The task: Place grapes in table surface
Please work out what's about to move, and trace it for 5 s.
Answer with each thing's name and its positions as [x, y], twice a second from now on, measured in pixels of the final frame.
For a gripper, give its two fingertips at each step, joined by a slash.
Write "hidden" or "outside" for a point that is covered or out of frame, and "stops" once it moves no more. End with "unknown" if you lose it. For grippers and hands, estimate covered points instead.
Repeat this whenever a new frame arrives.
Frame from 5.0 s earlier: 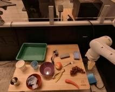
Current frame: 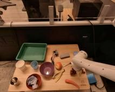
robot's right gripper: [79, 75]/[70, 66] [78, 74]/[70, 65] [78, 74]/[70, 64] [78, 75]/[70, 65] [78, 76]/[69, 66] [77, 77]/[69, 68] [77, 77]/[69, 69] [77, 78]/[68, 69] [78, 77]/[69, 68] [78, 72]/[73, 67] [76, 70]/[75, 70]

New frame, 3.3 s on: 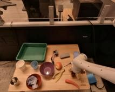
bunch of red grapes: [77, 72] [77, 72] [77, 72] [77, 72] [77, 73] [76, 71] [77, 71] [77, 70] [77, 70] [77, 69] [77, 71]
robot's right gripper: [77, 77]/[69, 70] [77, 78]/[68, 69] [79, 74]/[72, 66] [76, 71]/[74, 69] [75, 70]/[75, 70] [76, 68]/[76, 67] [79, 66]/[78, 66] [78, 66]/[78, 65] [78, 66]/[77, 65] [78, 65]/[77, 64] [77, 67]/[76, 66]

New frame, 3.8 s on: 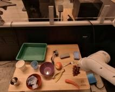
robot's right gripper: [78, 66]/[77, 65] [78, 65]/[77, 64] [77, 66]/[77, 65] [78, 71]/[74, 66] [80, 73]/[71, 65] stops

